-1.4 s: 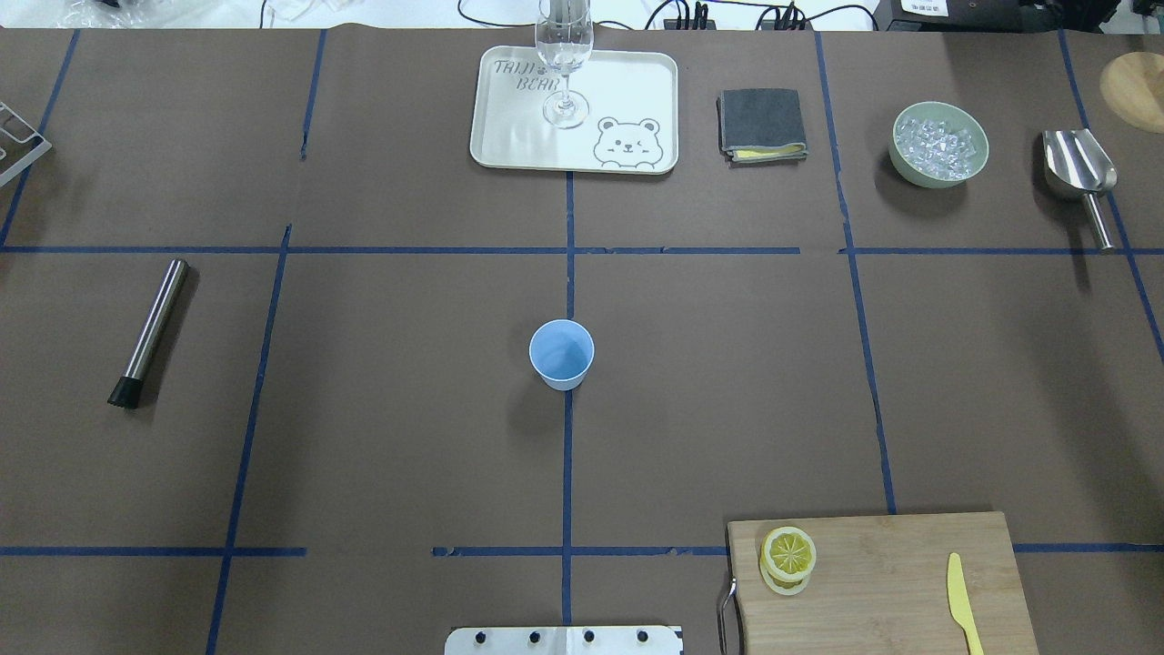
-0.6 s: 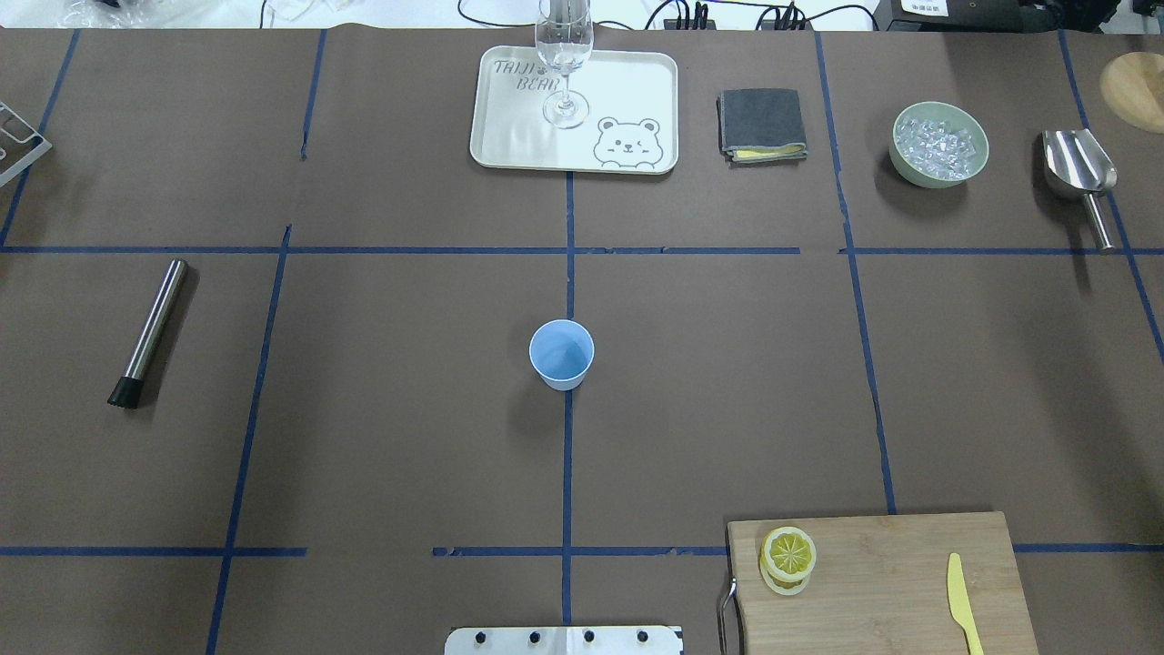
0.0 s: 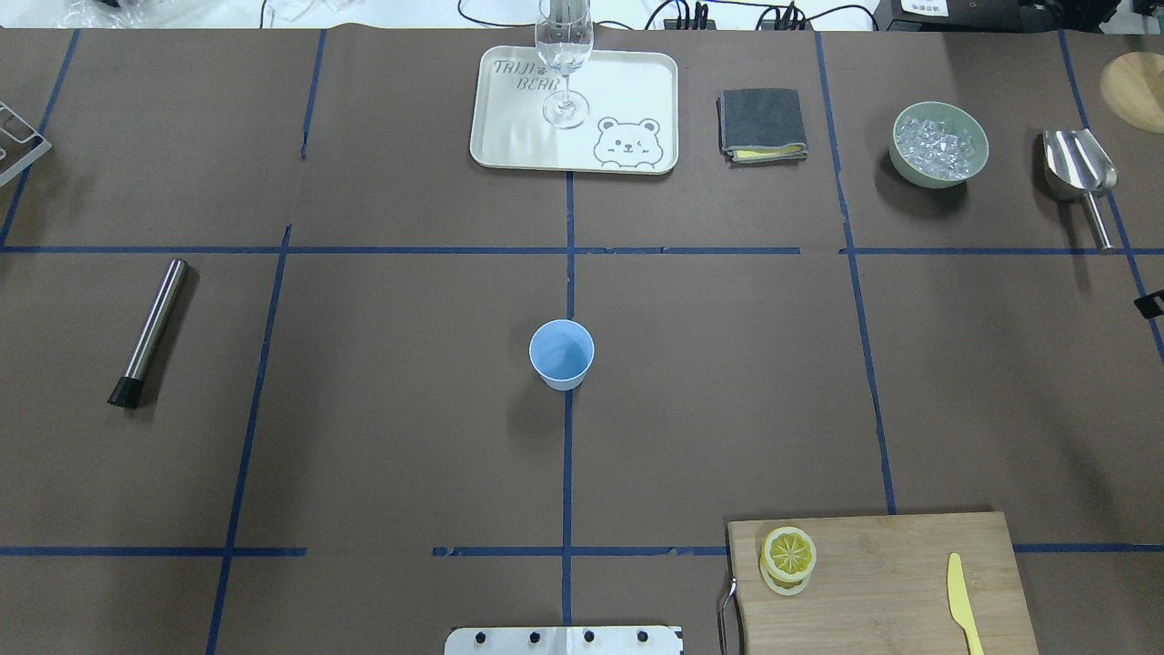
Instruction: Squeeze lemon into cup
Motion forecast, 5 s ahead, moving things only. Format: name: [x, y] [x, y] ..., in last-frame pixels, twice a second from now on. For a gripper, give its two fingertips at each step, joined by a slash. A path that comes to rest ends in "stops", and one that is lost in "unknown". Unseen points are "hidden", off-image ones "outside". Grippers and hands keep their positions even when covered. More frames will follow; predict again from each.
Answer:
robot's right gripper: [1159, 307]/outside [1007, 373]/[1070, 341] [851, 451]/[923, 422] [781, 543]/[850, 506] [753, 573]/[819, 534] [759, 576]/[823, 537] [769, 576]/[831, 537] [772, 576]/[834, 538] [773, 574]/[829, 540] [776, 572]/[823, 543] [778, 569]/[819, 544]

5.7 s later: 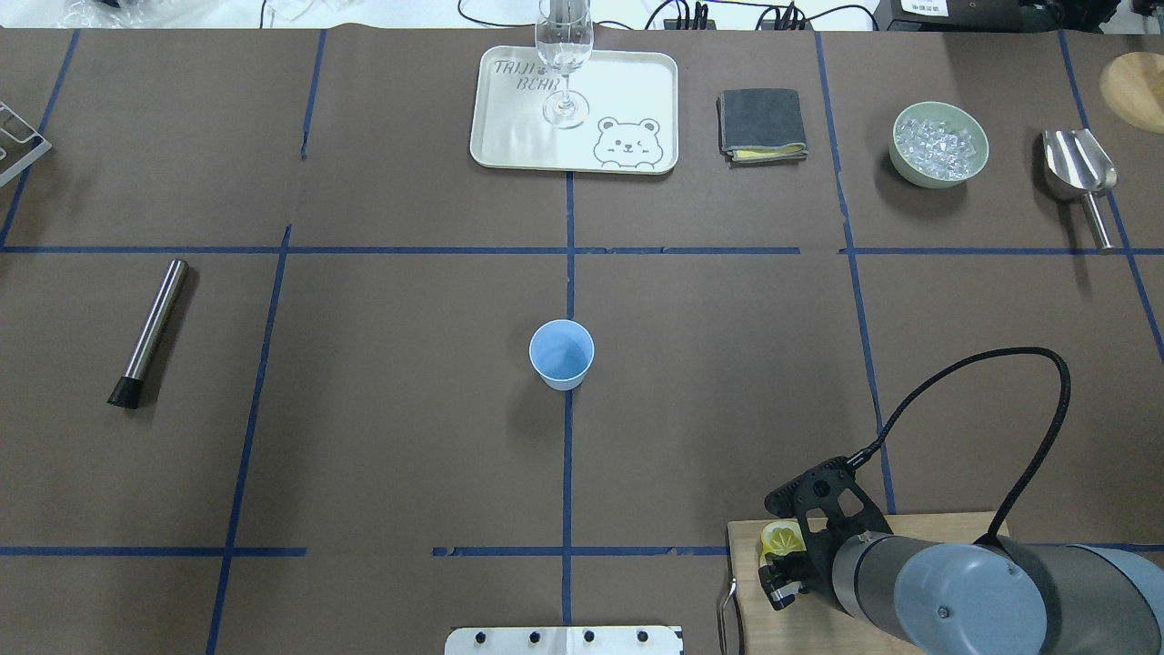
lemon slice: [784, 542] [784, 537] [784, 516] [720, 466] [642, 413] hidden [561, 355] stops
robot's right gripper: [785, 559]/[804, 548] [792, 553]/[813, 541] [795, 525]/[817, 514] [730, 488]/[754, 478] [636, 419]/[659, 411] [554, 358]/[577, 352] [551, 351]/[574, 346] [545, 355]/[589, 344] [534, 355]/[602, 338] [607, 303]/[680, 285] [862, 245]/[933, 221]

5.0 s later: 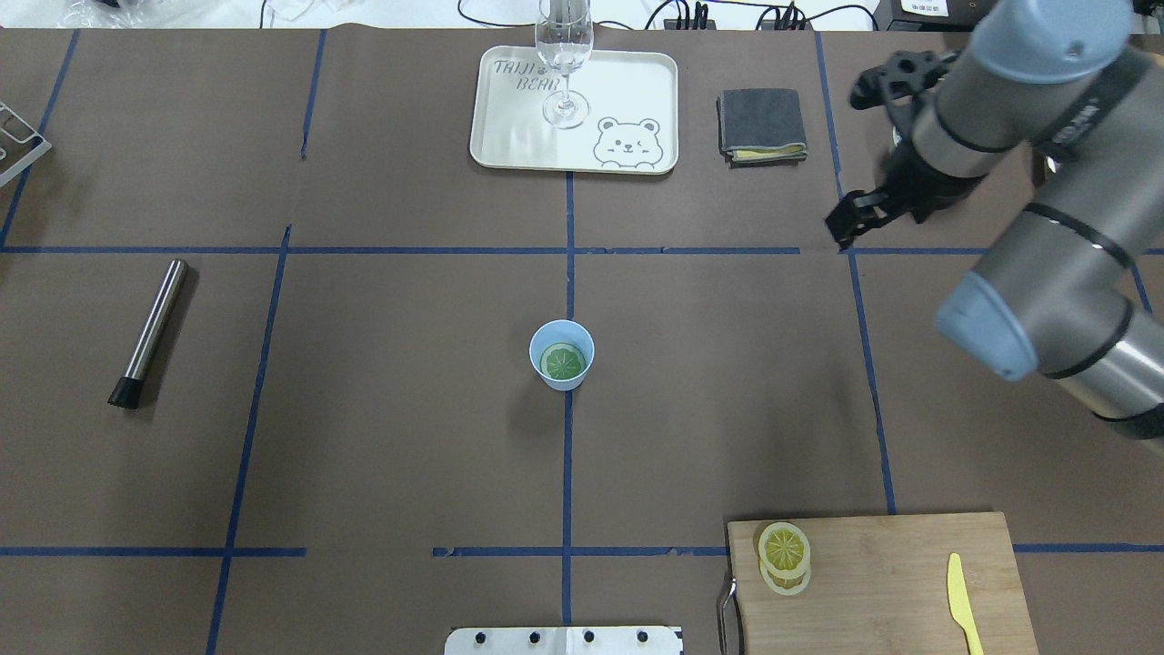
steel muddler with black tip: [149, 333] [149, 333] [149, 333] [149, 333] [149, 333] [149, 333] [149, 333] [157, 322] [179, 292] [202, 262] [254, 236]
robot's left gripper: outside outside outside outside [13, 222]/[59, 231] [107, 251]/[150, 259] [142, 279]/[183, 287] [149, 290]/[189, 299] [166, 291]/[184, 296] [197, 259]/[214, 266] [261, 174]/[276, 189]
robot's right gripper: [844, 244]/[914, 220] [1145, 255]/outside outside outside outside outside outside outside outside stops

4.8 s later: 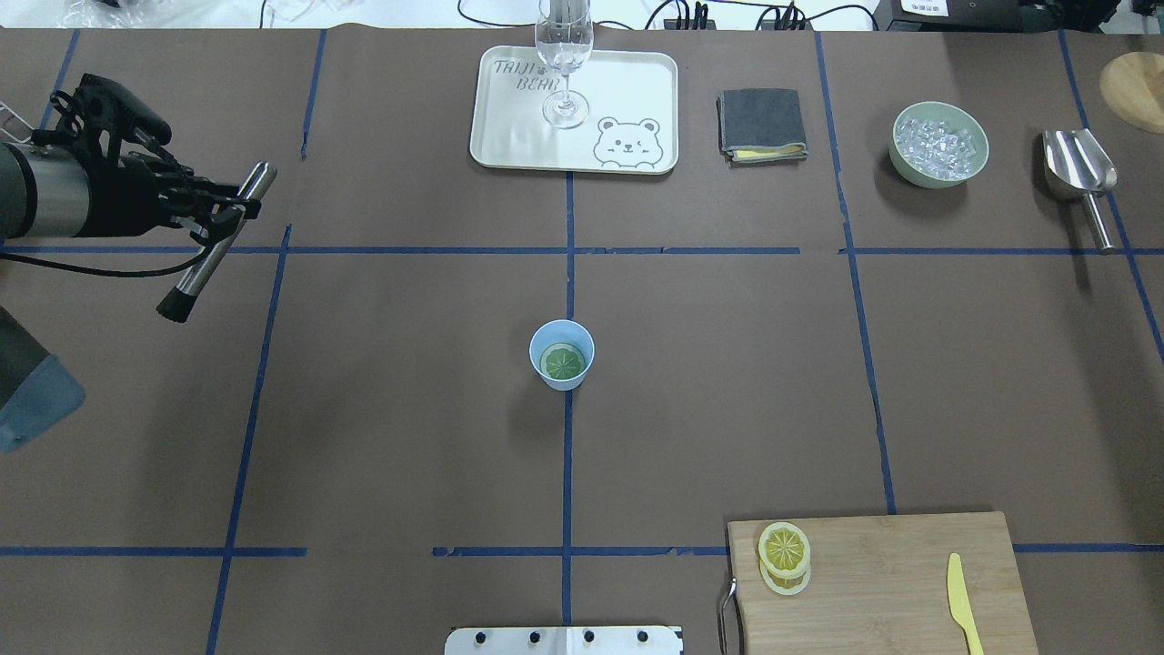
steel muddler with black tip: [216, 242] [330, 224] [443, 205] [534, 220] [563, 256] [572, 286] [578, 304] [582, 309] [586, 313] [587, 291] [582, 279]
robot's left gripper: [243, 198]/[259, 211] [311, 124]/[325, 142] [457, 133]/[468, 156] [549, 174]/[563, 198] [576, 218]/[590, 240] [589, 250]/[604, 270] [587, 269]/[602, 288] [591, 285]/[605, 305] [602, 273]/[617, 293] [607, 242]/[624, 264] [579, 241]/[597, 257]

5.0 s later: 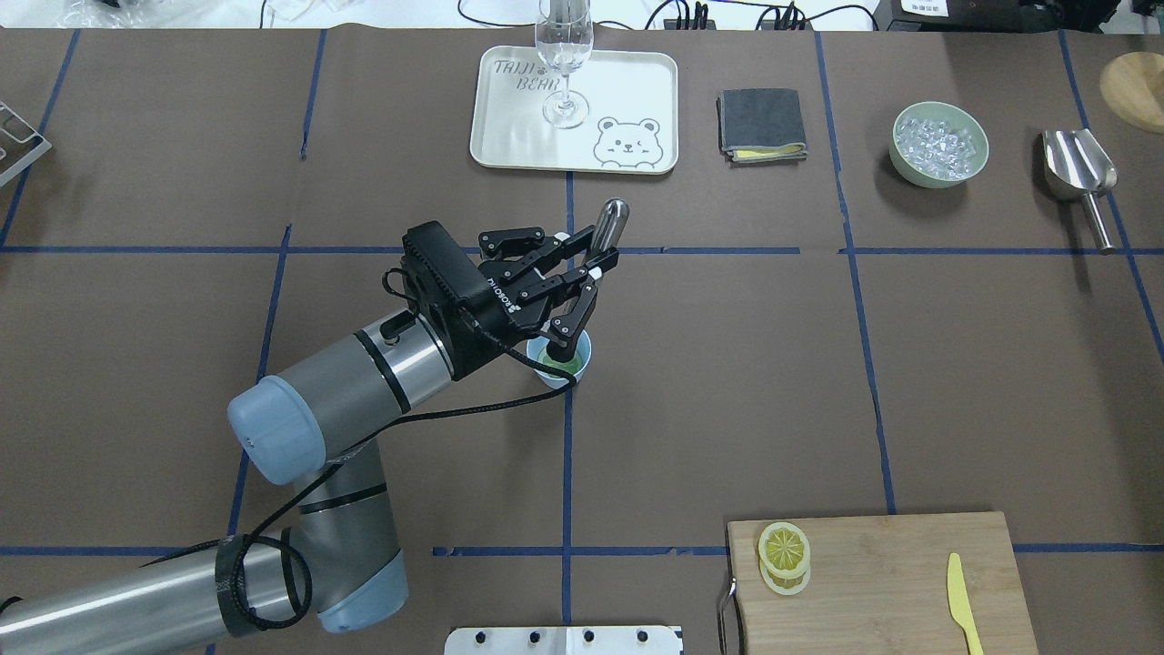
steel muddler with black tip: [587, 278] [490, 295] [369, 301] [246, 306] [173, 316] [174, 332] [175, 348] stops
robot's left gripper: [583, 240]/[601, 256] [501, 247]/[520, 257] [373, 239]/[395, 244] [237, 243]/[260, 248] [166, 285]/[188, 291] [179, 305]/[200, 306] [183, 307]/[204, 308] [164, 303]/[217, 307] [114, 279]/[183, 289] outside outside

